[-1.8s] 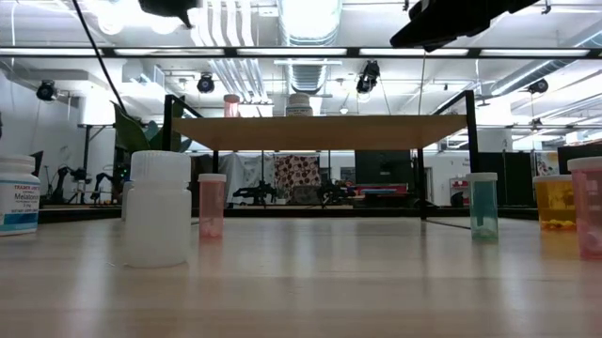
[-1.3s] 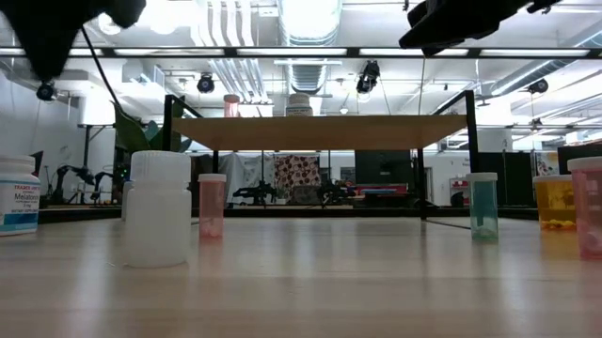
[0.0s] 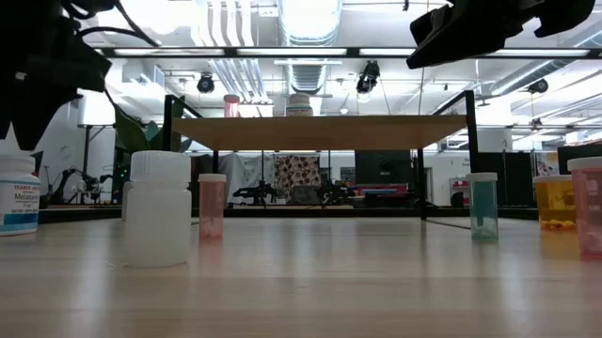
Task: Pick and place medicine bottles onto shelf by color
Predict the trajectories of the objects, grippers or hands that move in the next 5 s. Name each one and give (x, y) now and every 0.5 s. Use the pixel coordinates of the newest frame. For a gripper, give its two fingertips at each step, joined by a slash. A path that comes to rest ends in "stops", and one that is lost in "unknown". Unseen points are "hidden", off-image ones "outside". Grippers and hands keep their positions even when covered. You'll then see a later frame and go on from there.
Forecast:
white melatonin bottle: (14, 195) (16, 195) (17, 194) (22, 177) (58, 83) (188, 12) (246, 42) (267, 79) (271, 93) (279, 97) (286, 100)
robot's left gripper: outside/(21, 149) outside/(20, 172) (2, 164)/(25, 171) (11, 157)/(27, 162) (59, 83)/(55, 68) outside (266, 27)/(257, 19) (273, 62)/(267, 58) (277, 79)/(268, 78) (285, 78)/(277, 77) (288, 75)/(278, 75)
robot's right gripper: (406, 58)/(406, 58) (406, 58)/(406, 58) (406, 59)/(406, 59) (406, 59)/(406, 59) (406, 59)/(406, 59) (406, 59)/(406, 59) (409, 65)/(409, 65) (410, 66)/(410, 66) stops

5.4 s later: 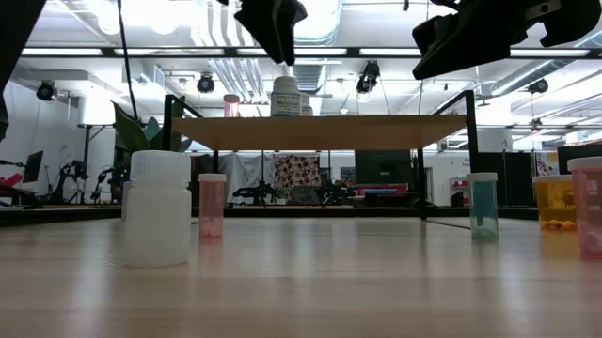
teal pill bottle: (483, 206) (483, 206) (483, 206) (483, 206) (483, 206) (483, 206) (483, 206) (483, 206) (482, 203) (489, 184) (368, 46)
robot's left gripper: (290, 64)/(280, 63) (274, 105)/(274, 105) (273, 108)/(272, 108) (286, 60)/(286, 60) outside outside outside outside outside stops
robot's right gripper: (412, 70)/(412, 70) (412, 70)/(412, 70) (412, 70)/(412, 70) (412, 70)/(412, 70) (444, 49)/(444, 49) (497, 85)/(496, 85) (493, 143)/(476, 151) (482, 187)/(468, 185) (479, 189)/(470, 188) (485, 163)/(473, 168) (367, 32)/(366, 38)

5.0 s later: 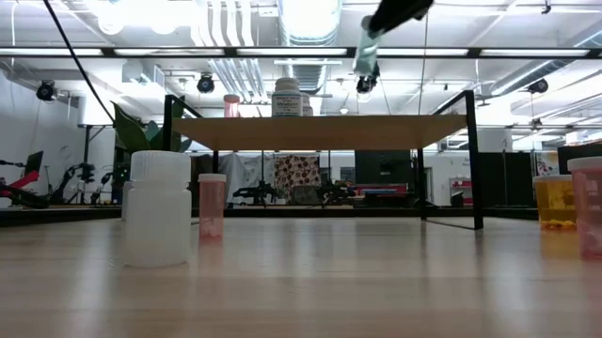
teal pill bottle: (368, 46) (360, 88) (361, 117) stops
orange pill bottle: (558, 203) (558, 203) (558, 203) (558, 203) (558, 203) (558, 203) (558, 203) (558, 203) (558, 203) (561, 190) (522, 117)
robot's right gripper: (367, 32)/(366, 38) (358, 81)/(361, 84) (357, 113)/(360, 114) (355, 104)/(361, 106) (398, 57)/(405, 64) (490, 76)/(511, 86) (525, 124)/(559, 133) (539, 159)/(573, 164) (541, 191)/(576, 194) (546, 185)/(569, 188) (522, 99)/(542, 103)

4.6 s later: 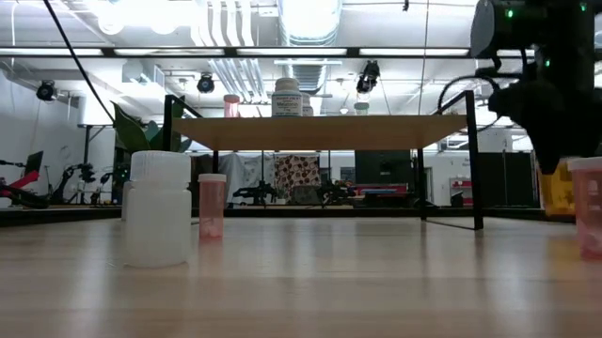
orange pill bottle: (562, 187) (512, 100) (454, 45) (403, 57) (388, 87) (387, 99) (386, 104) stops
robot's left gripper: outside outside outside outside outside outside outside outside outside outside (219, 11)/outside
robot's right gripper: (548, 175)/(571, 177) (505, 78)/(525, 84) (450, 24)/(464, 37) (393, 41)/(402, 50) (383, 85)/(389, 92) (383, 89)/(388, 95) (385, 101)/(391, 107) (377, 94)/(385, 102) (368, 34)/(375, 50) outside outside

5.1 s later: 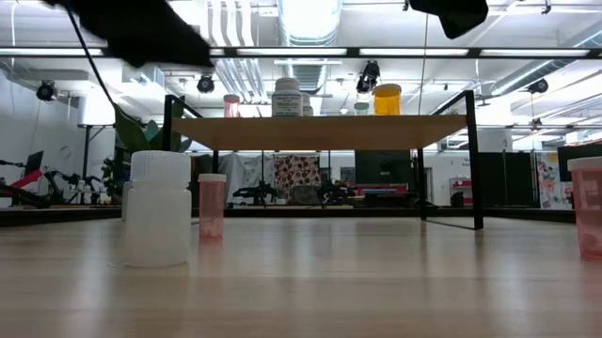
pink pill bottle: (212, 206) (213, 206) (213, 206) (214, 203) (224, 177) (232, 90) (220, 71) (207, 86) (207, 92) (207, 97) (207, 99)
robot's left gripper: (216, 59)/(212, 41) (218, 173)/(219, 178) (221, 176)/(222, 179) (220, 179)/(220, 181) (241, 145)/(241, 143) (249, 30)/(251, 26) (219, 58)/(223, 55) (210, 71)/(215, 69) (211, 80)/(216, 79) (209, 81)/(216, 79) (217, 53)/(223, 48)
robot's right gripper: outside outside outside/(413, 2) outside/(413, 2) outside/(412, 1) outside outside/(412, 1) outside/(412, 1) outside/(411, 11) outside/(411, 11) outside/(454, 27)

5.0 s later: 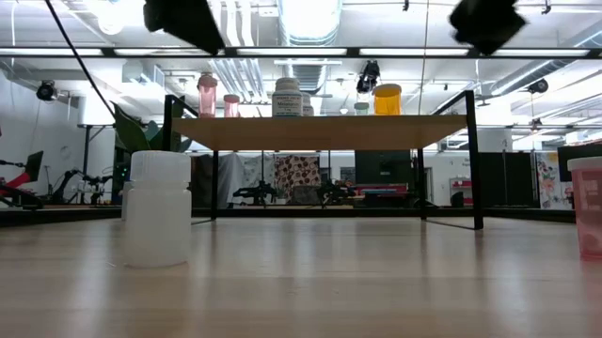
pink pill bottle: (595, 207) (595, 207) (595, 207) (597, 207) (550, 172) (433, 83) (353, 49) (338, 93) (337, 107) (335, 107) (332, 108)
robot's left gripper: (217, 53)/(223, 48) (232, 22)/(236, 13) (231, 19)/(235, 10) (232, 19)/(235, 10) (231, 20)/(235, 11) (249, 6)/outside outside outside stops
robot's right gripper: outside/(454, 27) outside/(582, 115) outside/(572, 159) outside/(572, 179) outside/(585, 177) (478, 23)/(462, 40) (341, 30)/(341, 36) (333, 82)/(334, 86) (328, 96)/(331, 99) (323, 99)/(328, 103) (331, 74)/(339, 83)

